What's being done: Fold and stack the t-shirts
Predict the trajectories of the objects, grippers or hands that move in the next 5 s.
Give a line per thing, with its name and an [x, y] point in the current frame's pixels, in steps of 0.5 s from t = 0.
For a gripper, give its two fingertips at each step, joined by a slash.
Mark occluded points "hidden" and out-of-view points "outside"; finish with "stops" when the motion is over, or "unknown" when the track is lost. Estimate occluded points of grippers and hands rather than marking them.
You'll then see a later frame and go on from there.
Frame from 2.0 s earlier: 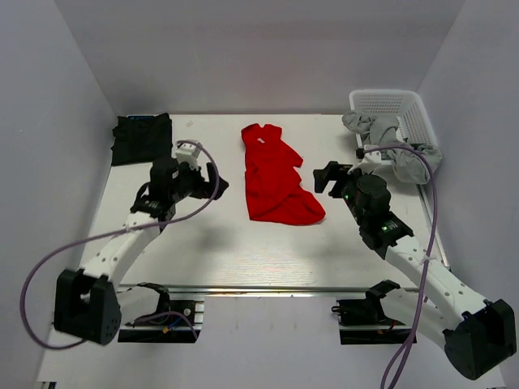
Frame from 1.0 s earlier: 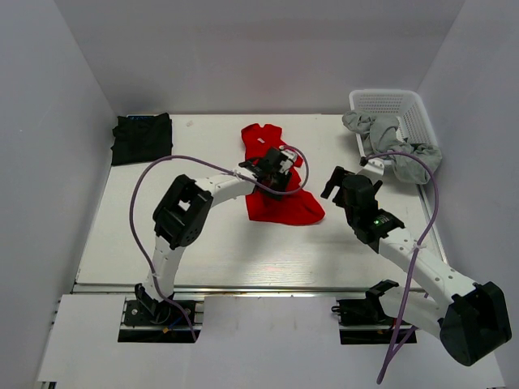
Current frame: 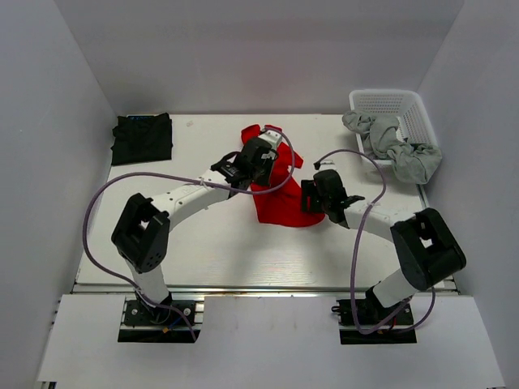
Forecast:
red t-shirt: [279, 180] [281, 178] [256, 177] [258, 172] [268, 180] [266, 227] [250, 239] [245, 239] [245, 238] [250, 200] [250, 183]
robot's left gripper: [268, 175]/[268, 175] [247, 162]/[247, 162] [189, 130]/[189, 130] [152, 120]/[152, 120] [129, 123]/[129, 123] [205, 138]/[205, 138] [191, 166]/[217, 164] [190, 200]/[216, 198] [196, 216]/[220, 213] [211, 170]/[233, 168] [207, 158]/[230, 157]
robot's right gripper: [302, 203]/[321, 202] [314, 183]/[314, 183] [356, 136]/[356, 136] [408, 105]/[408, 105] [450, 127]/[450, 127] [333, 139]/[340, 140] [309, 168]/[333, 171] [289, 182]/[312, 180] [282, 200]/[304, 199] [289, 167]/[310, 170] [290, 142]/[312, 143]

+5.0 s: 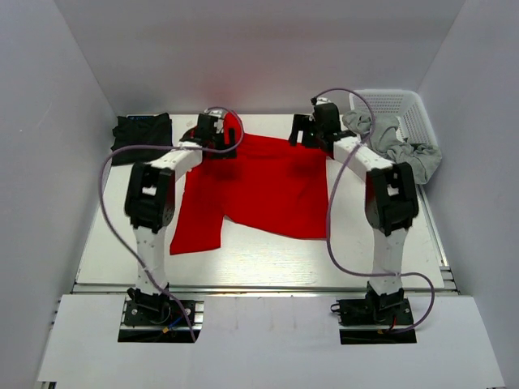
red t-shirt: [250, 183] [250, 183] [250, 183] [250, 183] [250, 183] [250, 183] [250, 183] [247, 173] [241, 160] [228, 160] [233, 179]
robot's left gripper: [212, 155]/[234, 154] [173, 225]/[197, 213] [162, 261]/[181, 247] [168, 250]/[182, 238] [178, 234]/[178, 234] [181, 237]/[181, 237] [182, 238]/[182, 238] [180, 199]/[180, 199] [143, 133]/[143, 133] [66, 81]/[66, 81] outside
robot's right gripper: [290, 140]/[311, 142] [297, 168]/[318, 168] [296, 171]/[317, 171] [295, 179]/[315, 179] [311, 196]/[331, 198] [316, 229]/[336, 233] [320, 231]/[320, 231] [318, 196]/[318, 196] [350, 119]/[350, 119] [408, 84]/[408, 84] [480, 105]/[480, 105]

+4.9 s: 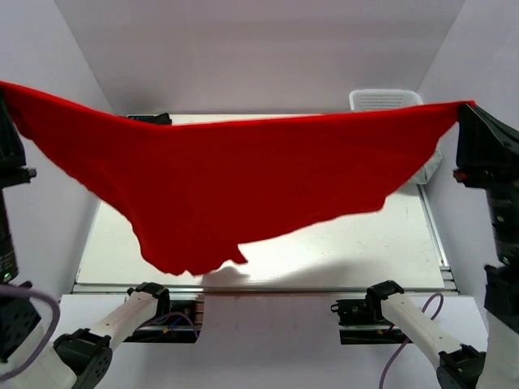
red t-shirt: [231, 173] [241, 199] [252, 220] [255, 211] [258, 201] [261, 193] [265, 199] [269, 205] [271, 208] [271, 208] [264, 201]
robot's left gripper: outside outside [166, 78]/[166, 78] [189, 125]/[189, 125] [187, 117]/[187, 117] [193, 136]/[193, 136] [197, 162]/[197, 162] [209, 197]/[209, 197] [206, 216]/[225, 211] [207, 192]/[227, 185] [196, 184]/[215, 174]
robot's right gripper: [465, 97]/[465, 97] [475, 123]/[475, 123] [370, 133]/[370, 133] [341, 148]/[341, 148] [331, 108]/[331, 108] [330, 118]/[330, 118] [339, 115]/[339, 115] [342, 125]/[342, 125] [339, 136]/[348, 136] [319, 135]/[340, 132] [306, 153]/[325, 154]

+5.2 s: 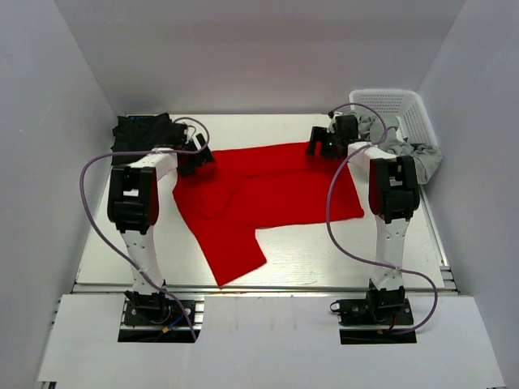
red t-shirt: [261, 198] [257, 192] [255, 188] [255, 188] [255, 188] [256, 186] [257, 184] [259, 182] [261, 177] [261, 170] [261, 167]
robot's left gripper: [194, 172]/[213, 162] [198, 157]/[217, 150] [187, 179]/[209, 173] [190, 265]/[212, 254] [201, 258]/[202, 258] [204, 247]/[204, 247] [212, 228]/[212, 228] [214, 216]/[214, 216] [213, 180]/[213, 180] [205, 151]/[205, 151] [197, 144]/[197, 144]
robot's right gripper: [307, 153]/[326, 155] [309, 155]/[329, 156] [316, 177]/[338, 182] [326, 186]/[348, 195] [332, 192]/[353, 201] [338, 209]/[360, 219] [339, 217]/[354, 226] [345, 218]/[345, 218] [341, 199]/[341, 199] [340, 177]/[340, 177] [342, 164]/[342, 164]

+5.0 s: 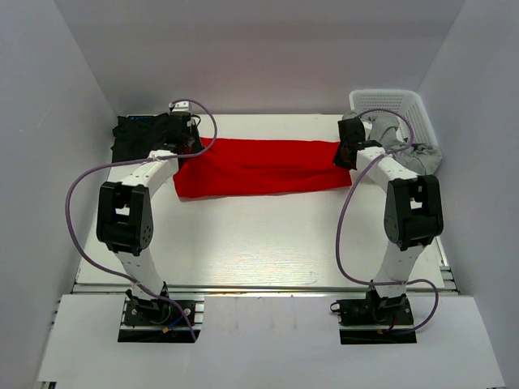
red t-shirt: [261, 167] [261, 164] [261, 164] [261, 164] [263, 157] [255, 172] [252, 185] stops
robot's left gripper: [197, 143]/[197, 143] [203, 130]/[203, 130] [185, 128]/[206, 123] [211, 150]/[230, 147] [214, 143]/[232, 139] [232, 126]/[246, 123] [256, 131]/[269, 130] [254, 125]/[268, 125] [229, 156]/[249, 158] [215, 244]/[237, 244] [221, 256]/[239, 257]
robot's right gripper: [342, 164]/[342, 164] [343, 164]/[346, 165] [317, 156]/[339, 161] [300, 164]/[321, 166] [310, 154]/[330, 157] [279, 211]/[297, 209] [250, 260]/[260, 247] [257, 229]/[274, 217] [274, 232]/[293, 226] [275, 246]/[291, 240] [275, 253]/[291, 248]

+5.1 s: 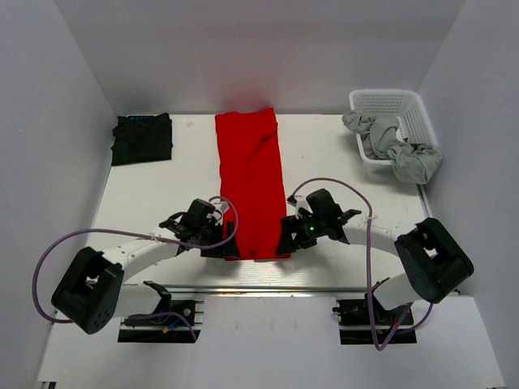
red t-shirt: [252, 186] [252, 184] [251, 182] [251, 165] [251, 159] stops
robot's left gripper: [223, 256]/[239, 256] [231, 256]/[231, 256] [235, 246]/[235, 246] [237, 197]/[237, 197] [228, 174]/[228, 174] [223, 164]/[223, 164] [215, 158]/[228, 155] [202, 155]/[221, 148] [211, 194]/[231, 190] [219, 201]/[228, 200] [224, 201]/[224, 201]
robot's right gripper: [276, 252]/[290, 248] [286, 255]/[287, 255] [283, 239]/[283, 239] [279, 197]/[279, 197] [277, 164]/[277, 164] [276, 155]/[276, 155] [269, 151]/[276, 151] [274, 152]/[292, 153] [280, 191]/[297, 191] [275, 193]/[288, 193] [280, 198]/[280, 198]

